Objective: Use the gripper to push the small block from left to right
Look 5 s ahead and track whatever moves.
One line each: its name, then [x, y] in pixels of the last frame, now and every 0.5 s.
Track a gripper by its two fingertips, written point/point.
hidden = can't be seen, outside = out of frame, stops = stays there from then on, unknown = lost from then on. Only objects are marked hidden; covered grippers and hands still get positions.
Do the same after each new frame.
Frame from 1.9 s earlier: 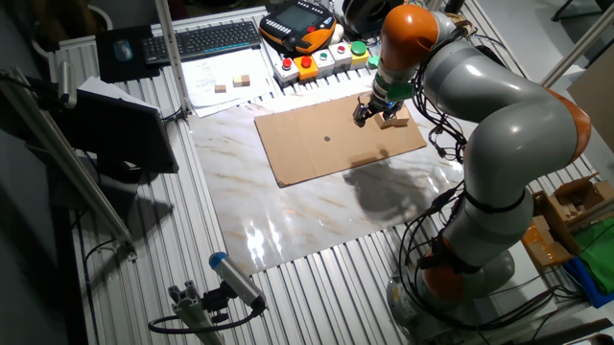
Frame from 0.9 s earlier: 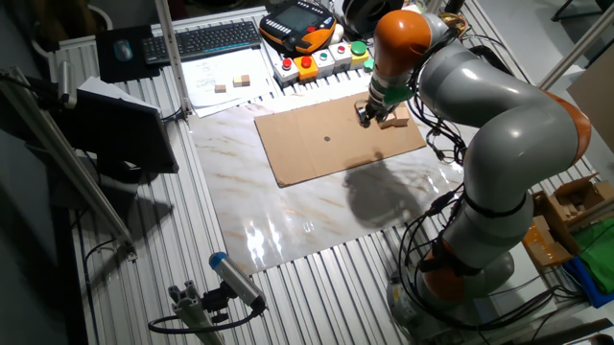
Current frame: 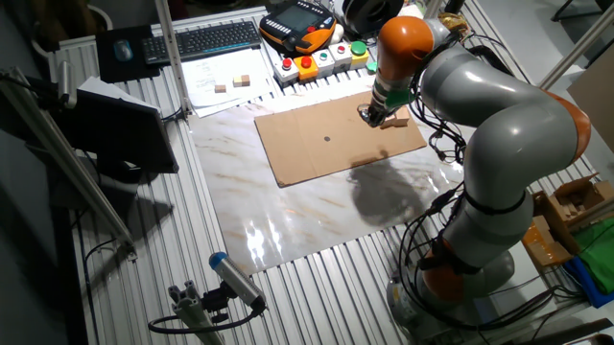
gripper: [373, 124]/[373, 124] [378, 123]/[378, 123] [385, 123]/[385, 123] [394, 124]/[394, 124] [400, 124]/[400, 124] [401, 126]/[401, 126] [402, 124]/[402, 124] [401, 124]/[401, 124] [401, 125]/[401, 125] [403, 122]/[403, 122] [406, 117]/[406, 117]

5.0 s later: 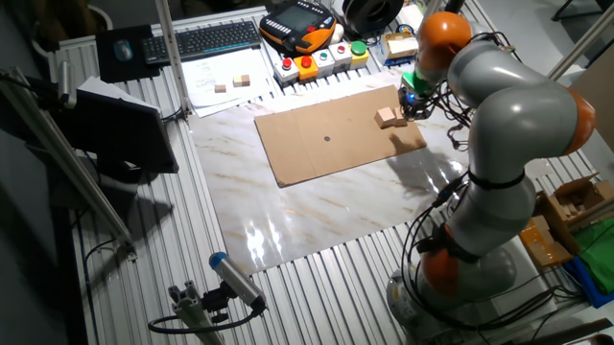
gripper: [406, 117]/[406, 117] [408, 117]/[408, 117] [411, 117]/[411, 117] [408, 114]/[412, 119] [404, 108]/[412, 123] [405, 104]/[413, 122] stops

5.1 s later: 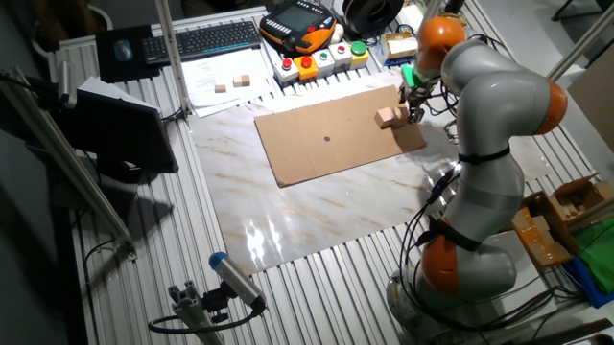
gripper: [401, 103]/[408, 121] [401, 102]/[407, 121] [400, 102]/[406, 121] [400, 103]/[406, 122] [399, 105]/[404, 123] [398, 106]/[403, 124] [397, 110]/[401, 122] [397, 109]/[401, 121] [395, 108]/[400, 119] [393, 108]/[398, 119] [388, 108]/[394, 119]

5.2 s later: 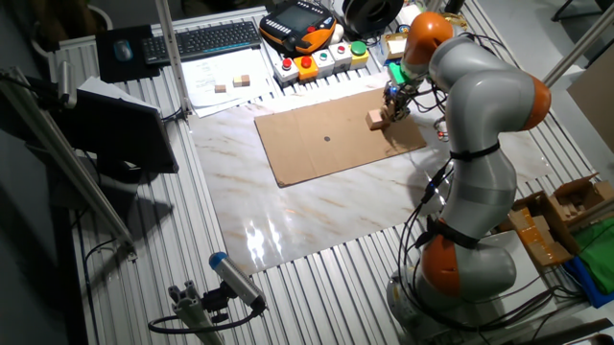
light wooden cube: [374, 120] [371, 121] [368, 121] [364, 122] [361, 123] [358, 124] [354, 126] stops
small wooden block: [388, 115] [384, 116] [380, 117] [376, 118] [373, 118] [370, 120] [366, 122] stops
gripper: [387, 108]/[392, 119] [382, 108]/[388, 120] [378, 110]/[384, 121] [375, 110]/[381, 122] [371, 111]/[377, 123] [367, 113]/[373, 125] [365, 115]/[370, 127] stops

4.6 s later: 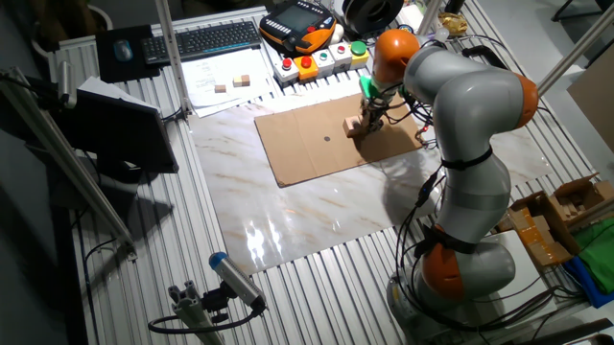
light wooden cube: [352, 127] [352, 127] [350, 127] [345, 128] [341, 129] [337, 129] [333, 130] [329, 132] [325, 133] [320, 135] [316, 136]
small wooden block: [365, 124] [365, 124] [362, 124] [357, 124] [354, 125] [350, 126] [345, 126] [341, 128] [337, 129] [333, 131] [329, 132]
gripper: [363, 117]/[368, 129] [364, 117]/[367, 129] [362, 117]/[366, 129] [357, 118]/[361, 130] [353, 118]/[356, 130] [349, 119]/[353, 132] [345, 120]/[349, 132] [341, 121]/[346, 133] [337, 121]/[341, 133] [333, 122]/[337, 135] [329, 124]/[333, 136]

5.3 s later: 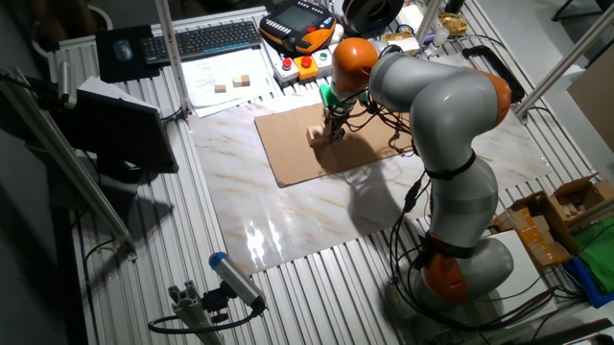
light wooden cube: [315, 136] [313, 136] [313, 136] [313, 136] [310, 137] [304, 139] [300, 140] [297, 141] [293, 142] stops
small wooden block: [327, 132] [326, 132] [326, 132] [326, 132] [322, 133] [318, 135] [313, 136] [309, 137] [307, 138] stops
gripper: [327, 125]/[331, 137] [325, 125]/[329, 138] [325, 125]/[328, 138] [325, 125]/[328, 138] [323, 125]/[326, 138] [318, 126]/[321, 139] [313, 128]/[317, 141] [309, 130]/[313, 142] [306, 131]/[310, 144] stops

